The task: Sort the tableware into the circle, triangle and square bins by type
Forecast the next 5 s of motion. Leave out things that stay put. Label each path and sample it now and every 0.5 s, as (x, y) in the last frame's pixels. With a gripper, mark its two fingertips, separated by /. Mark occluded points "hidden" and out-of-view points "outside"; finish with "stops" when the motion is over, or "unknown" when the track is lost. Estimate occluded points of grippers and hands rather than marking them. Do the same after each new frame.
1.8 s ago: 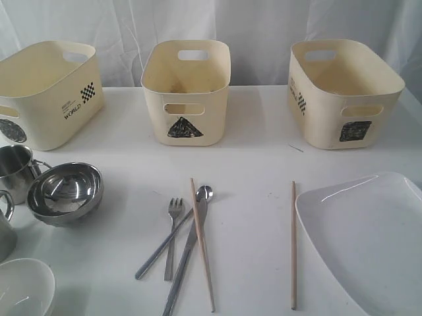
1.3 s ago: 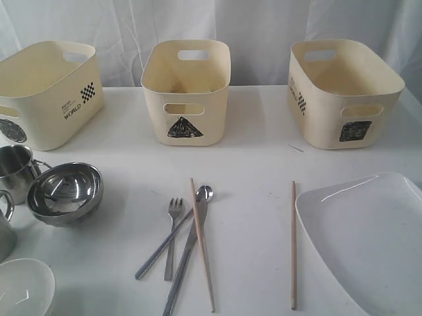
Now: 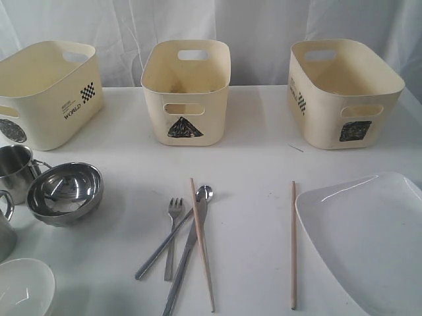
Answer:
steel mug: (16, 174) (16, 174) (16, 174) (16, 174) (8, 162) (17, 95) (35, 70) (35, 103) stops
robot's left gripper: outside outside outside/(19, 96) outside/(23, 120) (13, 131)/(24, 130) outside (30, 12)/(52, 10) outside/(12, 6) outside outside outside

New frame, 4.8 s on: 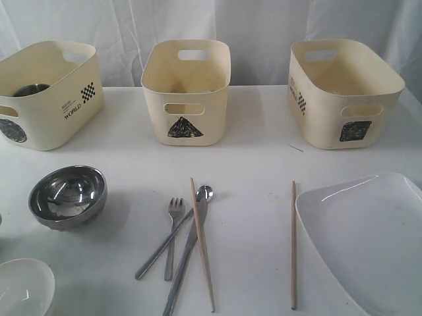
steel mug: (0, 224) (0, 224) (1, 229) hidden hidden hidden (34, 84) (54, 92) (61, 105) stops
cream bin with circle mark: (45, 95) (45, 95) (45, 95) (45, 95) (45, 95) (45, 95) (45, 95) (50, 99) stops
robot's left gripper: outside outside outside outside outside (19, 8)/(24, 8) (24, 35)/(41, 31) (32, 59)/(50, 57) outside (11, 127)/(34, 124) (23, 162)/(61, 154)

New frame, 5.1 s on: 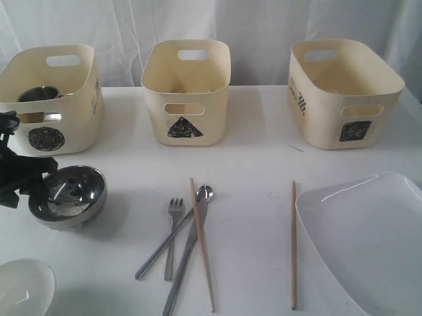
steel bowl: (68, 197) (61, 182) (10, 1) (58, 73) (61, 74) (65, 74) stops
white bowl: (18, 292) (18, 292) (18, 292) (18, 292) (18, 292) (18, 292) (20, 255) (25, 165) hidden (36, 84) (33, 87)
robot's left gripper: (29, 162)/(64, 153) (44, 145)/(52, 143) outside (38, 14)/(45, 16) outside outside/(14, 192) outside/(21, 248) outside/(1, 101) outside (25, 8)/(34, 8) outside

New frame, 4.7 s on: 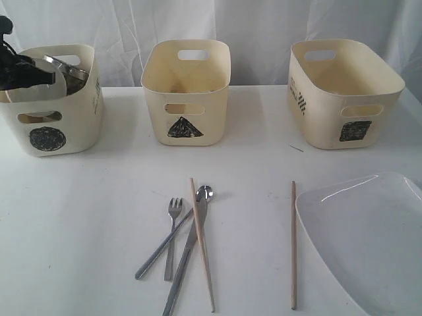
white bowl: (36, 84) (31, 89) (28, 92) stops
robot's left gripper: (20, 12)/(46, 13) outside outside outside outside outside outside outside stops

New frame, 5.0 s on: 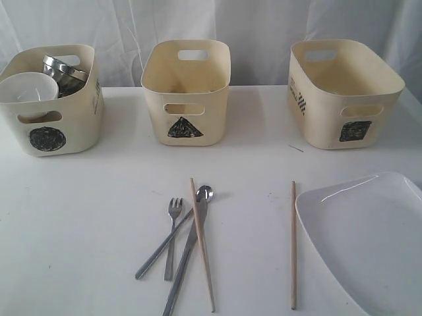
wooden chopstick: (202, 245) (202, 245) (202, 245) (202, 245) (202, 245) (203, 244) (176, 139) (174, 27) (193, 28) (210, 58) (203, 94)
long steel spoon: (175, 231) (175, 231) (175, 231) (175, 231) (175, 231) (175, 231) (167, 233) stops
robot's right gripper: outside outside (231, 204)/(232, 204) (186, 247)/(207, 240) (183, 256)/(202, 249) (195, 250)/(212, 243) (179, 182)/(183, 181) (182, 7)/(185, 8) (185, 21)/(188, 21) (194, 51)/(211, 53) (227, 89)/(228, 89)

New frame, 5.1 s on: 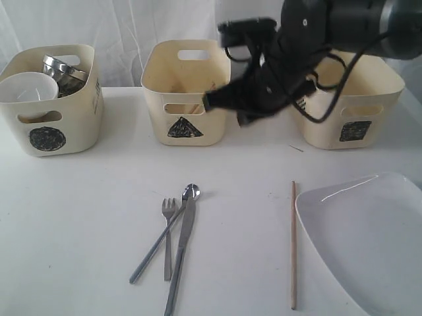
wooden chopstick: (293, 245) (293, 245) (293, 245) (284, 242) (259, 236) (229, 152) (196, 16) (192, 42) (187, 68) (183, 89) (183, 89)
robot's right gripper: (244, 125)/(244, 125) (286, 281)/(289, 280) (279, 285)/(313, 276) (269, 287)/(301, 279) (274, 278)/(278, 278) (245, 194)/(248, 193) (197, 43)/(200, 43) (183, 54)/(186, 54) (204, 96)/(208, 96) (135, 256)/(135, 256) (133, 244)/(172, 235)

